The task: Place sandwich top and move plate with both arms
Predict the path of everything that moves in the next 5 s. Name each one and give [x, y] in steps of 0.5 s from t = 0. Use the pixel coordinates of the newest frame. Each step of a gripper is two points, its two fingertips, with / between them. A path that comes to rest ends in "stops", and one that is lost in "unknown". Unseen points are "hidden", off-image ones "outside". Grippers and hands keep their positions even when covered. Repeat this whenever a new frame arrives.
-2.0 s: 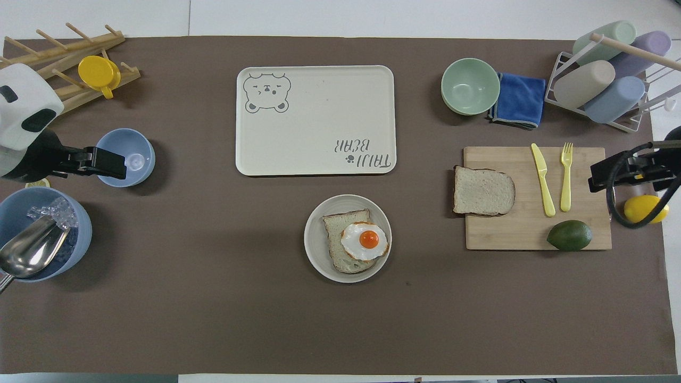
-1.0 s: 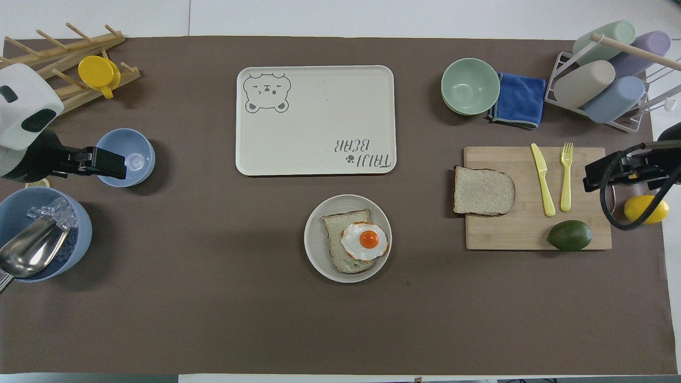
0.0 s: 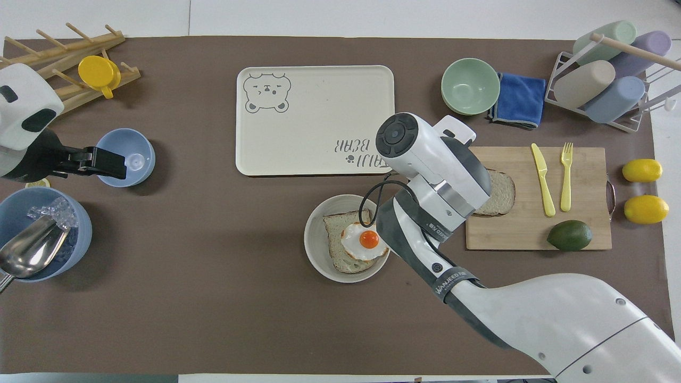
plain bread slice: [484, 191] [484, 191] [484, 191] [489, 190] [469, 201] [429, 230] [392, 238] [376, 232] [374, 233] [360, 233] [355, 232]
robot's right gripper: [473, 180]/[434, 184] [479, 189]/[442, 196] [483, 191]/[450, 199] [471, 196]/[460, 198] [458, 196]/[453, 197] [428, 236]/[424, 237] [374, 249]/[370, 249] [371, 239]/[367, 240] [360, 242]/[357, 243] [347, 241]/[343, 241] [339, 239]/[321, 241]

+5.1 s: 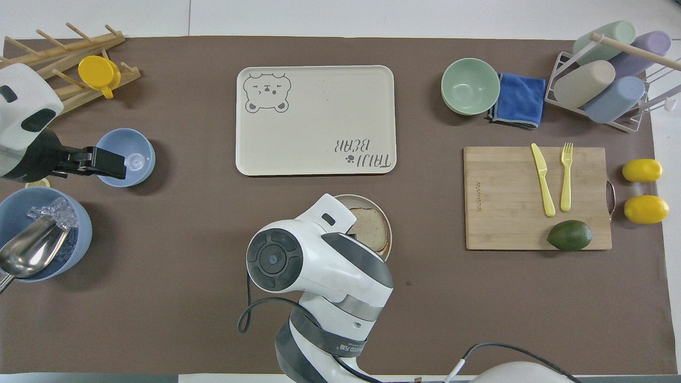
plain bread slice: [354, 232] hidden [354, 232] [354, 232] [354, 232] [354, 232] [354, 232] [354, 232] [356, 232] [353, 222] [345, 195]
round white plate: [348, 238] hidden [348, 238] [348, 238] [348, 238] [348, 238] [348, 238] [348, 238] [349, 238] [346, 229] [337, 204]
bread slice with egg topping: hidden hidden [350, 242] [350, 242] [350, 242] [350, 242] [350, 242] [350, 242] [351, 242] [348, 233] [340, 208]
fried egg: hidden hidden [364, 240] [364, 240] [364, 240] [364, 240] [364, 240] [364, 240] [365, 240] [363, 232] [356, 207]
robot's left gripper: [118, 170]/[62, 170] [118, 170]/[62, 170] [154, 175]/[100, 177] [244, 195]/[197, 196] [299, 221]/[260, 223] [309, 231]/[277, 235] [317, 240]/[289, 243] [315, 241]/[298, 243] [313, 241]/[307, 241] [311, 237]/[308, 237] [291, 199]/[289, 199]
robot's right gripper: [339, 238]/[315, 240] [382, 202]/[335, 200] [527, 166]/[473, 165] [634, 162]/[578, 159] [660, 184]/[601, 182] [669, 192]/[609, 190] [671, 200]/[611, 199] [672, 194]/[613, 193] [669, 192]/[610, 192] [672, 192]/[613, 192] [677, 192]/[618, 191]

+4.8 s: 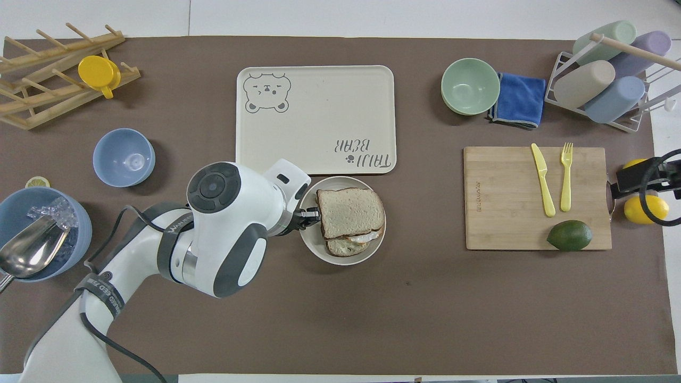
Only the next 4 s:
plain bread slice: [350, 212] [337, 167] [317, 107] stops
round white plate: [342, 220] [330, 179] [315, 118] stops
bread slice with egg topping: [345, 224] [333, 183] [317, 123] [316, 118] stops
fried egg: [360, 223] [349, 180] [332, 119] [330, 113] stops
robot's left gripper: [301, 221]/[300, 222] [281, 165]/[278, 166] [272, 125]/[270, 126] [274, 120]/[272, 121] [276, 122]/[272, 124] [270, 104]/[240, 117] [192, 87]/[151, 100] [135, 119]/[82, 130] [114, 186]/[56, 194]

